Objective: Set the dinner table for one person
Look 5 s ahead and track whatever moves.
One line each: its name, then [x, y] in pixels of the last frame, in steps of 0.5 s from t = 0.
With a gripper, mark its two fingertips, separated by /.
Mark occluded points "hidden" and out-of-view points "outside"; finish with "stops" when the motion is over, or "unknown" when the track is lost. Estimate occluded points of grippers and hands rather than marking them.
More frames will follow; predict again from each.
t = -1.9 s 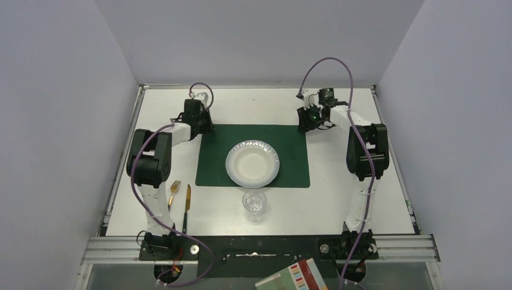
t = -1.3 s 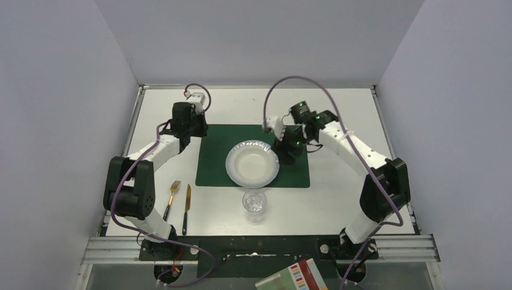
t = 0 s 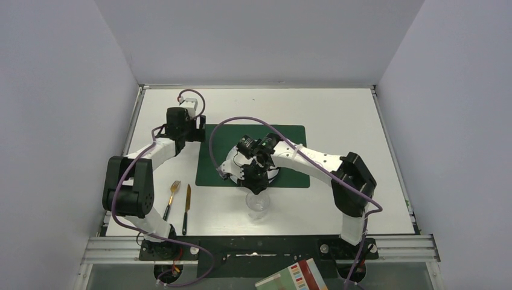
clear drinking glass: [258, 204] [262, 152] [307, 128] [299, 117] [300, 120] [302, 122] [303, 123] [303, 125] [304, 126] [304, 127] hidden
robot's left gripper: [187, 131]/[204, 133] [186, 131]/[203, 132] [188, 131]/[204, 132] [187, 134]/[203, 134] [186, 134]/[202, 134] [187, 135]/[202, 134] [187, 135]/[202, 135] [188, 135]/[203, 135] [188, 135]/[203, 135] [187, 135]/[202, 134] [143, 112]/[143, 112]
robot's right gripper: [256, 195]/[255, 194] [267, 137]/[267, 137] [313, 122]/[314, 122] [306, 111]/[306, 111] [307, 115]/[307, 115] [309, 116]/[309, 116] [310, 115]/[310, 115] [310, 118]/[310, 118] [308, 121]/[312, 119] [303, 114]/[314, 108] [275, 148]/[280, 131]

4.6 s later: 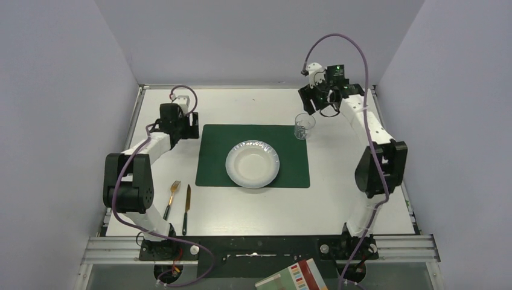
gold knife with dark handle: [186, 209] [186, 209] [186, 209] [186, 209] [186, 209] [186, 209] [186, 209] [186, 209] [189, 209] [196, 208] [203, 207]
robot's left gripper: [181, 131]/[197, 131] [137, 119]/[142, 117] [133, 131]/[141, 128] [122, 133]/[130, 131] [120, 134]/[128, 131] [112, 138]/[119, 135] [105, 141]/[113, 137] [103, 142]/[111, 138] [101, 143]/[109, 139] stops
robot's right gripper: [303, 108]/[315, 101] [286, 159]/[290, 144] [264, 138]/[259, 117] [216, 187]/[198, 173] [198, 215]/[179, 207] [187, 220]/[175, 213] [191, 223]/[181, 217] [187, 226]/[178, 219] [185, 221]/[183, 219] [202, 220]/[193, 213] [198, 217]/[197, 215]

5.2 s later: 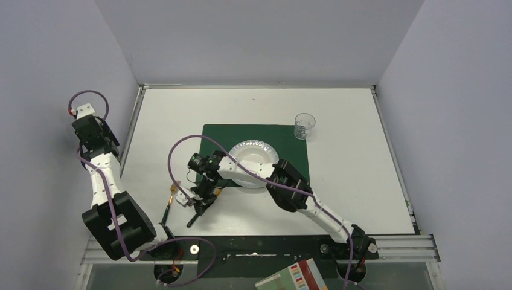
gold knife with dark handle: [205, 207] hidden hidden [282, 103] [294, 125] [302, 135] [308, 130] [305, 136] [303, 143] [299, 151] [295, 157]
robot's left gripper: [100, 145]/[107, 141] [101, 146]/[109, 142] [103, 151]/[110, 147] [103, 152]/[110, 148] [103, 154]/[110, 150] [102, 157]/[109, 153] stops
robot's right gripper: [198, 215]/[197, 214] [183, 170]/[182, 169] [226, 112]/[226, 111] [279, 98]/[279, 97] [292, 121]/[293, 120] [303, 128]/[304, 128] [310, 122]/[311, 122] [300, 128]/[301, 128] [296, 132]/[297, 131] [297, 152]/[298, 152] [289, 163]/[290, 162]

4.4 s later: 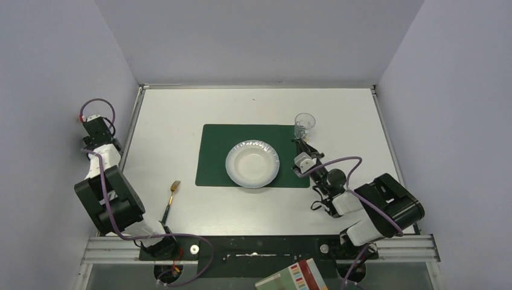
gold knife with dark handle: [301, 150] [296, 155] [291, 161] [291, 163] [286, 173] stops
robot's right gripper: [297, 141]/[298, 140] [292, 161]/[293, 160] [286, 169]/[286, 168] [288, 169]/[288, 167] [286, 175]/[291, 159] [283, 98]/[303, 83] [281, 131]/[299, 116] [298, 105]/[322, 106] [299, 145]/[316, 155] [285, 163]/[302, 170] [283, 178]/[294, 181]

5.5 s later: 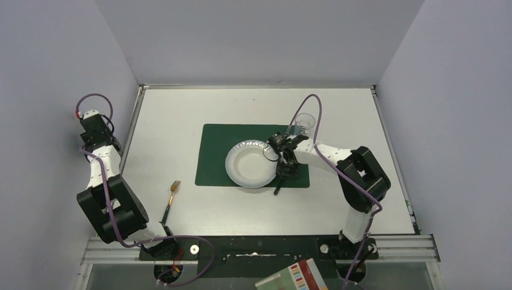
gold knife with dark handle: [285, 175] [286, 171] [295, 169] [290, 170] [289, 168] stops
robot's right gripper: [282, 178]/[284, 179] [285, 173]/[286, 173] [292, 171]/[293, 171] [289, 174]/[290, 174] [287, 171]/[288, 171] stops

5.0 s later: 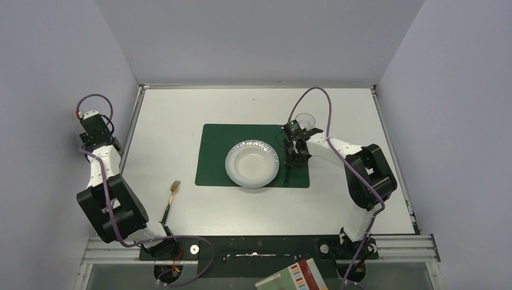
robot's left gripper: [100, 154]/[107, 151] [100, 154]/[107, 151] [100, 154]/[107, 151] [99, 154]/[106, 151] [99, 154]/[106, 151] [98, 155]/[105, 151] [98, 155]/[105, 151] [98, 155]/[105, 151] [98, 155]/[105, 151] [98, 155]/[105, 151] [151, 134]/[166, 131]
robot's right gripper: [287, 168]/[289, 168] [287, 168]/[288, 168] [288, 169]/[290, 169] [288, 170]/[289, 170] [288, 169]/[288, 169] [287, 169]/[288, 169] [287, 169]/[289, 169] [287, 167]/[289, 167] [287, 168]/[289, 168] [290, 152]/[290, 152] [337, 66]/[364, 63]

